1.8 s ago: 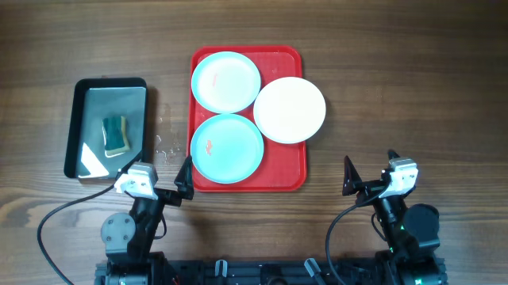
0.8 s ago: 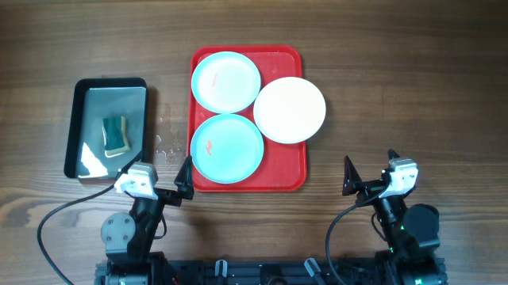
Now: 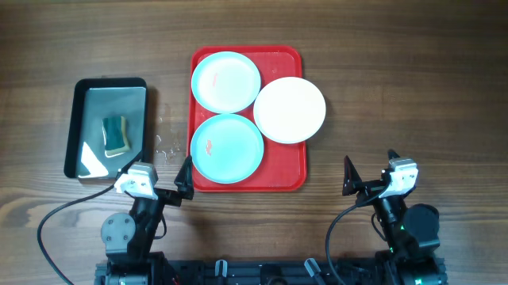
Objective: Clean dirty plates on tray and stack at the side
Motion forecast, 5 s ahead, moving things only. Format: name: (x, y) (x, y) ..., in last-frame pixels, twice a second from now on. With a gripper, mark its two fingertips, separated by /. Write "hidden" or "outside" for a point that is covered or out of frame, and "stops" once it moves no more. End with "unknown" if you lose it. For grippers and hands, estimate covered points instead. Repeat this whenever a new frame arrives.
robot's left gripper: (147, 150)/(187, 156) (146, 149)/(187, 155) (147, 149)/(187, 156) (147, 149)/(187, 156) (147, 149)/(187, 156) (147, 149)/(187, 156) (146, 149)/(186, 155) (114, 140)/(159, 135) (119, 103)/(160, 94) (111, 127)/(117, 122) (92, 134)/(118, 110)
robot's right gripper: (347, 158)/(387, 151) (357, 155)/(402, 146) (377, 161)/(390, 141) (388, 160)/(377, 143) (365, 161)/(354, 149) (345, 154)/(378, 135) (341, 152)/(384, 134) (337, 101)/(380, 89) (333, 93)/(340, 92) (319, 96)/(333, 98) (267, 121)/(280, 120)

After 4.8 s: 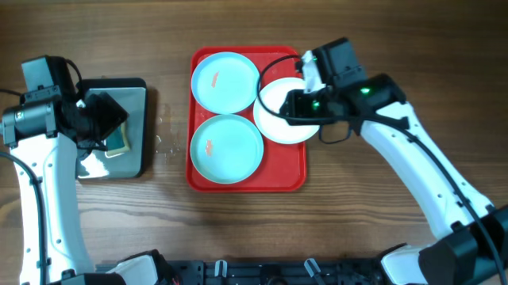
robot's left gripper: (95, 139)/(121, 114) (93, 136)/(118, 112) (93, 135)/(118, 111) (93, 135)/(118, 111) (93, 135)/(118, 111) (93, 136)/(118, 112) (93, 137)/(119, 112) (92, 136)/(119, 111) (92, 129)/(117, 111) (90, 133)/(115, 119) (99, 137)/(119, 125)
robot's right gripper: (280, 112)/(293, 112) (253, 130)/(267, 128) (252, 128)/(260, 128) (250, 143)/(259, 142) (251, 143)/(260, 142) (256, 144)/(264, 144) (259, 147)/(265, 147) (261, 147)/(262, 147) stops

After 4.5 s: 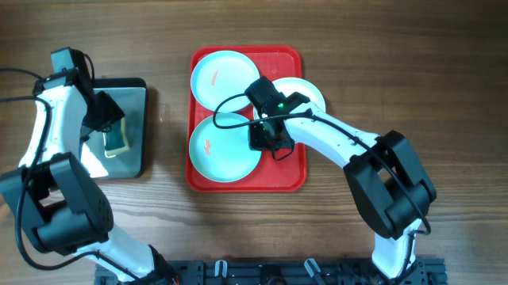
green and yellow sponge: (116, 135) (116, 136) (116, 136) (117, 136) (117, 136) (116, 136) hidden hidden hidden (118, 117) (118, 108)
robot's left gripper: (90, 133)/(115, 119) (99, 137)/(119, 125) (103, 140)/(121, 129) (104, 140)/(124, 128) (109, 138)/(122, 131) (117, 136)/(117, 136) (94, 105)/(94, 105) (89, 95)/(89, 94) (91, 96)/(91, 96) (109, 110)/(109, 110) (108, 99)/(108, 99)

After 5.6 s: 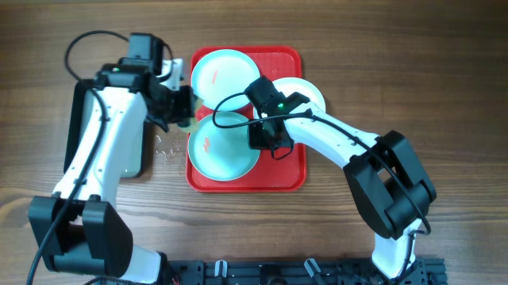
green and yellow sponge: (187, 115) (202, 131) (206, 141) (203, 140) (203, 143) (204, 144) (206, 143) (207, 142) (212, 144) (222, 154) (217, 145)
robot's left gripper: (192, 113)/(192, 113) (208, 132)/(208, 132) (208, 143)/(208, 143) (202, 136)/(203, 136) (201, 140)/(201, 140) (202, 142)/(202, 142) (205, 142)/(205, 142) (209, 141)/(209, 141) (217, 145)/(218, 145) (229, 154)/(229, 154) (223, 140)/(224, 140)

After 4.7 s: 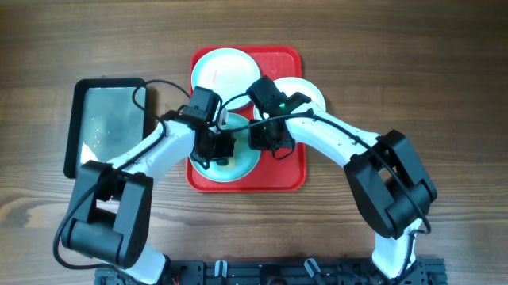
green and yellow sponge: (225, 154) (210, 137) (206, 137) (215, 145) (220, 148) (215, 131) (220, 137) (225, 142) (213, 139) (210, 144) (222, 153)
robot's left gripper: (229, 154)/(229, 154) (214, 136)/(214, 136) (207, 136)/(207, 136) (213, 143)/(214, 143) (228, 151)/(228, 151) (216, 132)/(216, 132) (223, 134)/(223, 134) (234, 149)/(234, 149) (211, 134)/(211, 134) (209, 145)/(209, 145) (224, 153)/(224, 153)

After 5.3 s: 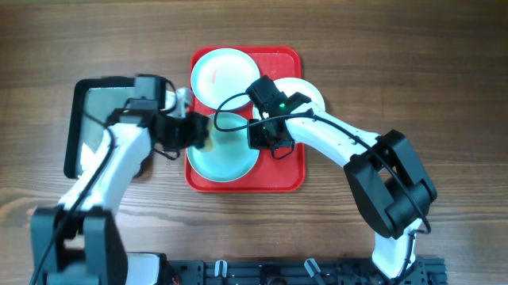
green and yellow sponge: (204, 135) hidden hidden hidden hidden hidden hidden hidden hidden hidden (167, 128)
black water basin: (106, 128) (106, 128) (106, 128) (106, 128) (106, 128) (111, 128) (121, 126) (135, 124) (144, 123) stops
robot's left gripper: (205, 134)/(205, 134) (146, 122)/(147, 122) (123, 108)/(123, 108) (129, 111)/(129, 111) (133, 118)/(133, 118) (141, 118)/(141, 118) (158, 116)/(158, 116) (169, 116)/(169, 116) (173, 115)/(173, 115) (174, 115)/(174, 115) (166, 126)/(166, 126)

